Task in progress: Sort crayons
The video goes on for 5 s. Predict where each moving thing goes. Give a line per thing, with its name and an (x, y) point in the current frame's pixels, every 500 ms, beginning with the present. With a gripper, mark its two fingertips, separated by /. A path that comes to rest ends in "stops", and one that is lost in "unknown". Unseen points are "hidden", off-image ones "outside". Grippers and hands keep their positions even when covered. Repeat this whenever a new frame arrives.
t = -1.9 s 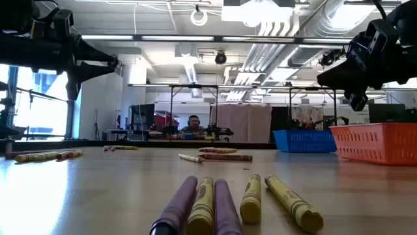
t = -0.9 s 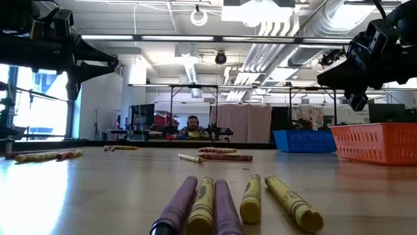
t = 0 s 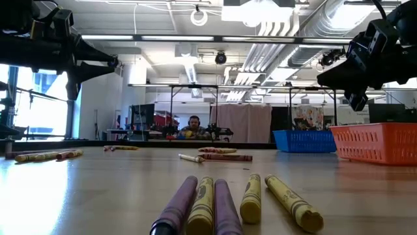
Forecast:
robot's right gripper: (318, 81)/(318, 83) (318, 81)/(318, 83) (318, 81)/(318, 83) (318, 81)/(318, 83) (318, 81)/(318, 83) (316, 83)/(316, 84) (313, 84)/(314, 85) (314, 85)/(314, 85) (318, 75)/(318, 76) (291, 96)/(291, 97) (257, 118)/(256, 118)

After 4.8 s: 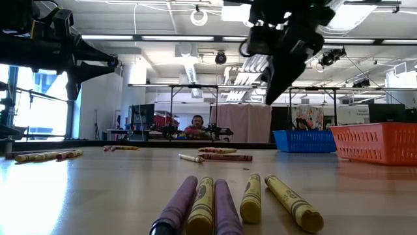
red crayon: (225, 157) (225, 157) (225, 157) (225, 157) (237, 143) (267, 107) (297, 102) (304, 121) hidden hidden hidden
robot's right gripper: (267, 103)/(266, 104) (243, 136)/(242, 137) (226, 135)/(227, 137) (223, 161)/(225, 159) (221, 157)/(221, 157) (256, 109)/(256, 109) (298, 102)/(298, 102) (305, 128)/(305, 128) (297, 123)/(301, 122) (247, 99)/(250, 100) (207, 130)/(211, 132)

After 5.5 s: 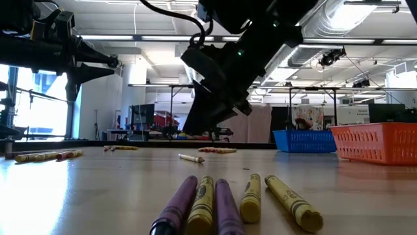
yellow crayon: (192, 158) (192, 158) (192, 158) (192, 158) (192, 158) (192, 158) (190, 158) (263, 111) (326, 113) (385, 120) hidden
robot's right gripper: (189, 130)/(193, 132) (187, 128)/(189, 128) (184, 124)/(189, 127) (191, 132)/(198, 136) (186, 138)/(203, 143) (184, 161)/(196, 161) (192, 164)/(193, 164) (271, 107)/(271, 106) (339, 92)/(340, 92) (385, 122)/(387, 122) outside

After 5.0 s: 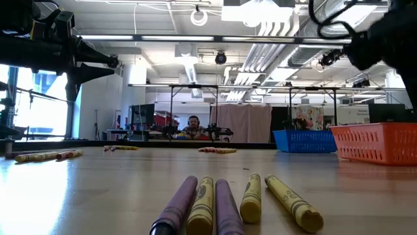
robot's right gripper: outside outside outside outside outside outside outside outside (349, 7)/(349, 7) outside outside

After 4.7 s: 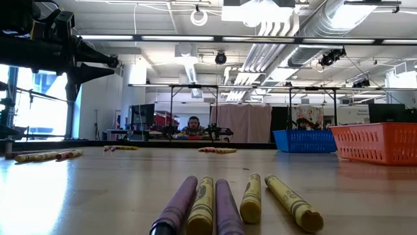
robot's right gripper: outside outside (313, 15)/(314, 15) (311, 68)/(311, 68) (300, 100)/(300, 100) (300, 109)/(303, 109) (297, 102)/(300, 105) (309, 96)/(312, 99) (352, 92)/(353, 97) outside outside

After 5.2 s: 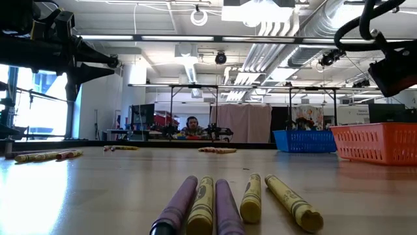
robot's right gripper: outside outside outside outside outside outside outside (205, 6)/(205, 7) outside outside outside

